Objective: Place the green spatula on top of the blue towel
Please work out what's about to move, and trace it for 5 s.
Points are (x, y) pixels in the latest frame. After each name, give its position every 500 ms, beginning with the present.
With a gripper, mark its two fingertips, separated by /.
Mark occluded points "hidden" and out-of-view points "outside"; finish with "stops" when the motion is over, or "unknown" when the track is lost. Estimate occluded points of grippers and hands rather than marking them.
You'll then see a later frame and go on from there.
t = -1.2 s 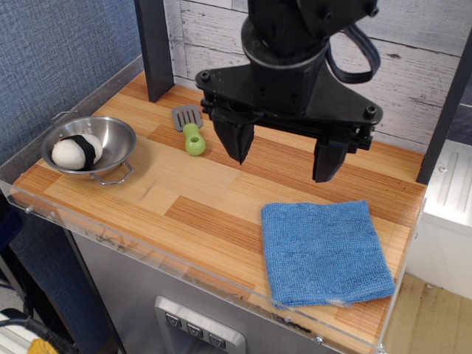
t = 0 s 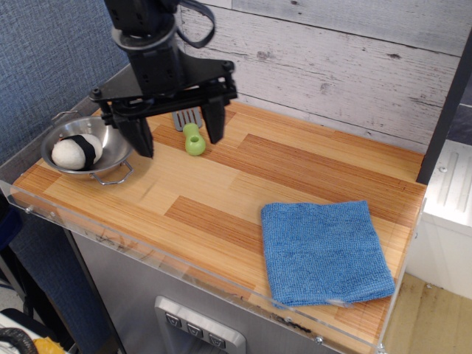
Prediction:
green-handled spatula: (190, 129) (190, 129) (190, 129) (189, 129) (186, 132) (183, 129) (174, 93) (214, 78) (270, 127) (309, 194) (313, 215)
black robot gripper: (148, 156)/(216, 142) (149, 139)/(207, 125) (153, 133)/(204, 119) (162, 143)/(207, 131) (170, 149)/(202, 141) (174, 144)/(198, 139) (164, 109)/(191, 103) (202, 98)/(232, 92) (255, 148)/(287, 145) (293, 212)/(326, 214) (289, 226)/(332, 230)

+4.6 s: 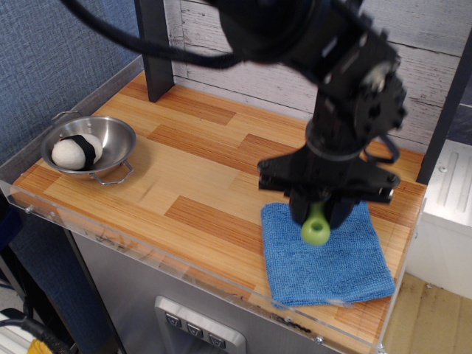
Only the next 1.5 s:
green-handled spatula: (317, 207) (312, 217) (306, 227) (302, 235)
black robot gripper: (300, 225)/(333, 228) (286, 227)/(332, 231) (272, 228)/(330, 233) (261, 229)/(328, 235)

